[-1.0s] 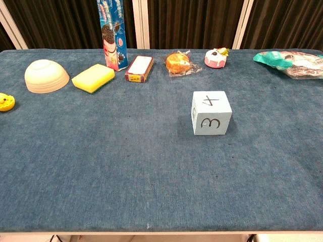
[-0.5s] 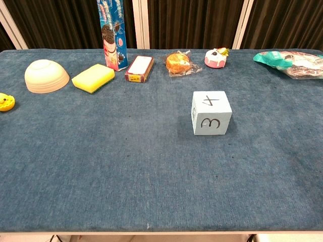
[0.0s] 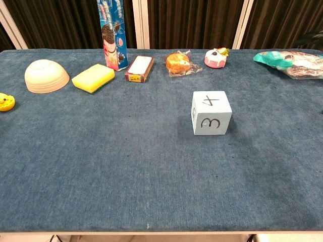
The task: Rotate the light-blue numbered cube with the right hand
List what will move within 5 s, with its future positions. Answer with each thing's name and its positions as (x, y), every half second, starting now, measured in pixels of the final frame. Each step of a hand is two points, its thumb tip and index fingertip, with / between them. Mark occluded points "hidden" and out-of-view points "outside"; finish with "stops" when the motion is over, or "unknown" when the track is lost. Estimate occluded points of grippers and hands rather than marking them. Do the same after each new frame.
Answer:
light-blue numbered cube: (210, 112) (210, 112) (211, 113) (211, 109) (216, 90) (239, 94) (259, 107) (259, 107) (259, 107) (256, 104) (246, 90)
five-fingered robot right hand: (321, 113)/(295, 44) (235, 128)/(210, 72) (213, 129)/(193, 81) (210, 123)/(199, 89) (216, 102)/(213, 65) (245, 106)/(239, 66) (271, 125)/(252, 77) (283, 116)/(259, 67) (269, 120)/(248, 76) (258, 117)/(244, 81) (246, 102)/(241, 65)

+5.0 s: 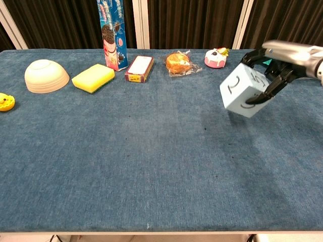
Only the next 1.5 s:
light-blue numbered cube: (246, 90) (246, 94) (242, 101) (246, 104)
five-fingered robot right hand: (246, 102)/(241, 65) (247, 104)/(249, 71) (243, 111)/(237, 72) (277, 108)/(270, 60)

